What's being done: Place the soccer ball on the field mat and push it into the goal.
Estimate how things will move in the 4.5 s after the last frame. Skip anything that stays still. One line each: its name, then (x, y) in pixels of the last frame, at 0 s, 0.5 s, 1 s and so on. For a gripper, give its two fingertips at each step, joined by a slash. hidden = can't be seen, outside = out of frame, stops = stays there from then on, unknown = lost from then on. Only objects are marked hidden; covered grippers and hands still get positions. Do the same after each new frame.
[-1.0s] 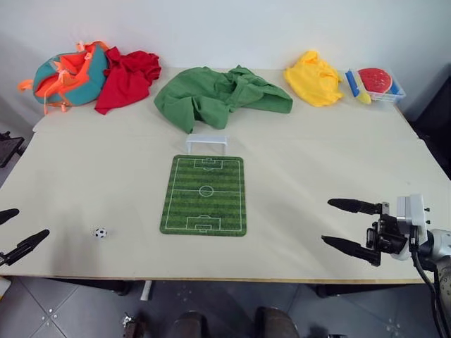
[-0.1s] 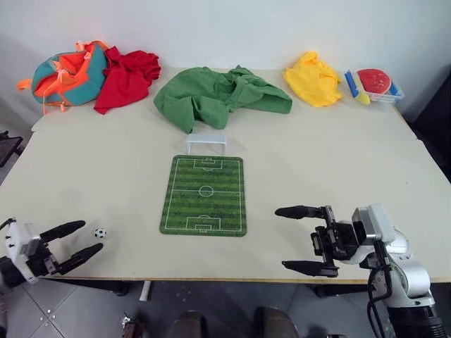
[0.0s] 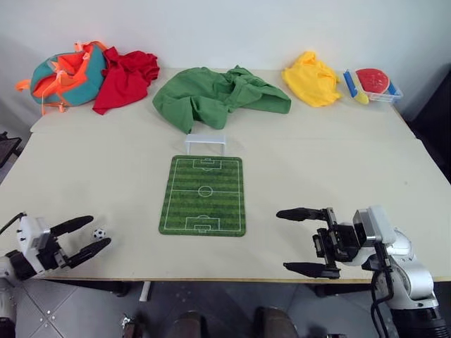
small soccer ball: (100, 233) (100, 232) (171, 202) (198, 208) (209, 219) (209, 219) (209, 219) (209, 219) (209, 219) (211, 180)
left gripper: (94, 218)/(111, 239) (105, 226)/(111, 233) (176, 196)/(178, 208) (203, 203)/(205, 214) (214, 214)/(216, 225) (215, 209)/(218, 231) (207, 196)/(212, 220) (163, 249)/(163, 254) (214, 232)/(215, 236) (223, 182)/(225, 186)
right gripper: (276, 215)/(283, 264) (283, 210)/(285, 256) (306, 205)/(304, 249) (322, 218)/(317, 258) (340, 226)/(332, 263) (336, 225)/(328, 263) (335, 227)/(328, 265) (333, 217)/(326, 256) (317, 213)/(311, 253) (335, 184)/(311, 210)

